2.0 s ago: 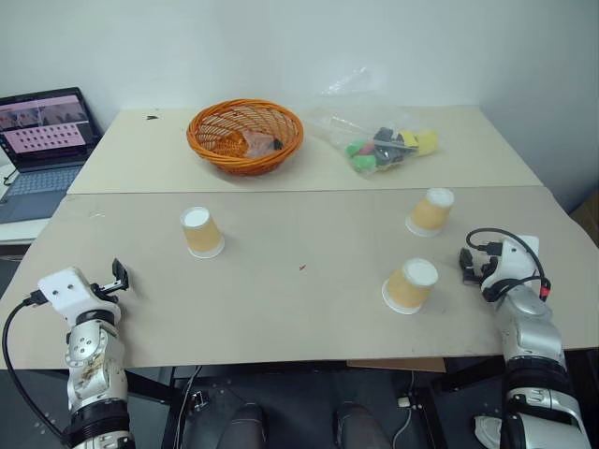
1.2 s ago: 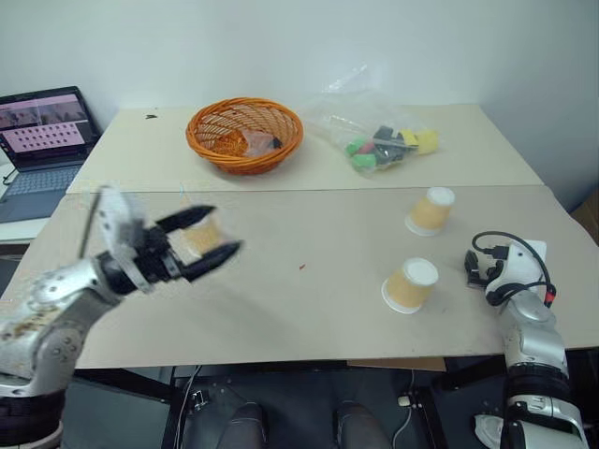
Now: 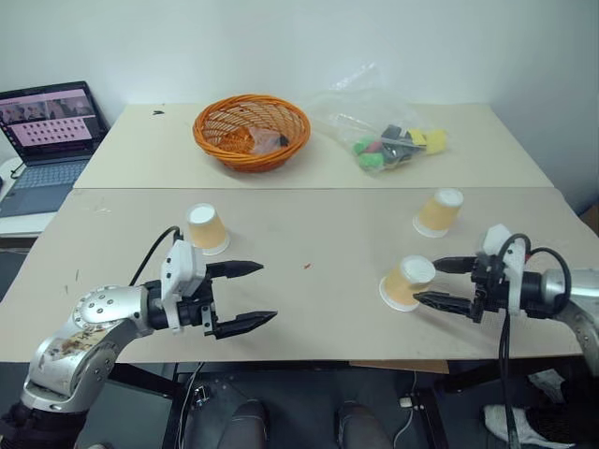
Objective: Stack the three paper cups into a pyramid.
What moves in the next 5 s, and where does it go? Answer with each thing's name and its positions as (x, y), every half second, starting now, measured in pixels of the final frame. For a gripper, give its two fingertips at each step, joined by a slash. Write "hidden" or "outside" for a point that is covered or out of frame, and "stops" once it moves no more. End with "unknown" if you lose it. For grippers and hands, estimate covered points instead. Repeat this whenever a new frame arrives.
tan paper cup: (409, 285) (405, 277) (375, 253) (299, 240) (287, 247) stops
tan paper cup: (431, 211) (431, 211) (431, 211) hidden (431, 211) (431, 211) (431, 211) (431, 211) (431, 211) (432, 207) (424, 197)
left gripper: (278, 312)/(264, 267) (281, 304)/(265, 259) (282, 301)/(265, 257) (282, 303)/(266, 259) (279, 305)/(261, 262) (279, 302)/(258, 259) (282, 293)/(258, 252) (285, 283)/(258, 244) (285, 277)/(257, 239) stops
right gripper: (413, 296)/(431, 264) (398, 275)/(415, 247) (370, 251)/(386, 224) (290, 240)/(297, 210) (279, 249)/(285, 218) (298, 245)/(305, 215) (346, 231)/(364, 209) (393, 216)/(422, 204) (419, 196)/(454, 192) (422, 186)/(451, 181) (411, 178)/(439, 172)

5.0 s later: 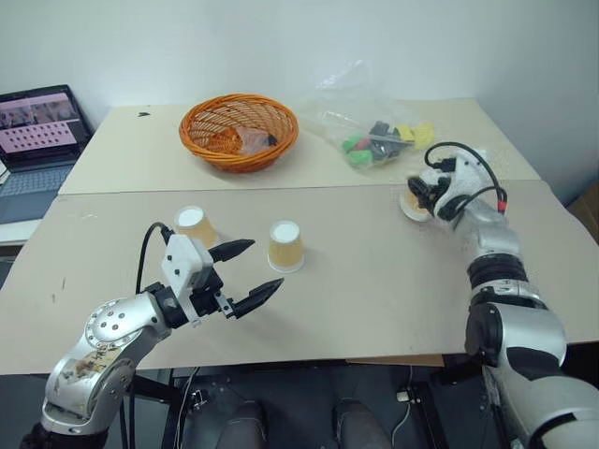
tan paper cup: (424, 197) (374, 224) (333, 246) (329, 248) (325, 249) stops
tan paper cup: (202, 231) (202, 231) (202, 231) (202, 231) (202, 231) (202, 231) (202, 231) (202, 231) (202, 231) (207, 229) (211, 220)
left gripper: (285, 278)/(256, 241) (287, 279)/(258, 242) (289, 280)/(259, 242) (288, 278)/(258, 241) (287, 277)/(257, 240) (277, 270)/(245, 240) (253, 255)/(217, 241) (229, 240)/(188, 242) (220, 230)/(181, 232) (226, 222)/(189, 222) (230, 206)/(193, 207)
right gripper: (411, 178)/(439, 172) (360, 216)/(383, 198) (318, 248)/(337, 221) (313, 247)/(328, 220) (308, 246)/(320, 220) (315, 238)/(327, 210) (338, 229)/(357, 202) (362, 220)/(387, 195) (346, 249)/(363, 218) stops

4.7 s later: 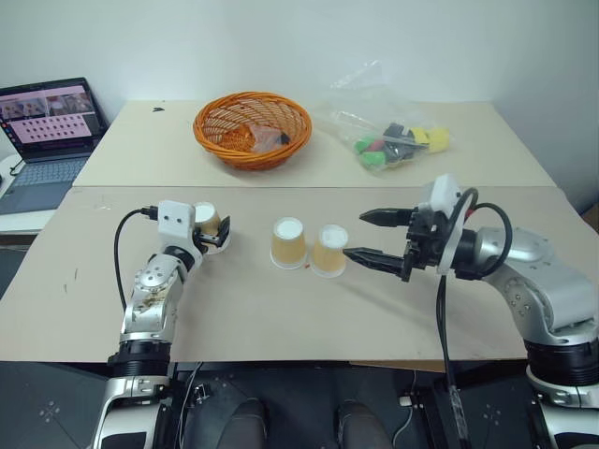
tan paper cup: (209, 228) (213, 215) (234, 210) (266, 210) (298, 210) (302, 210) (307, 210) stops
left gripper: (228, 216)/(192, 217) (230, 199)/(195, 201) (251, 198)/(220, 192) (285, 207)/(261, 188) (318, 215)/(301, 183) (323, 218)/(308, 182) (327, 218)/(314, 179) (329, 219)/(318, 177) (327, 210)/(321, 174) (293, 109)/(276, 99) (193, 123)/(161, 130)
right gripper: (342, 251)/(358, 217) (342, 253)/(360, 218) (343, 254)/(363, 222) (345, 256)/(367, 227) (346, 257)/(372, 232) (347, 258)/(373, 232) (350, 258)/(375, 232) (352, 258)/(377, 232) (351, 257)/(376, 231) (353, 257)/(378, 232) (374, 241)/(402, 222)

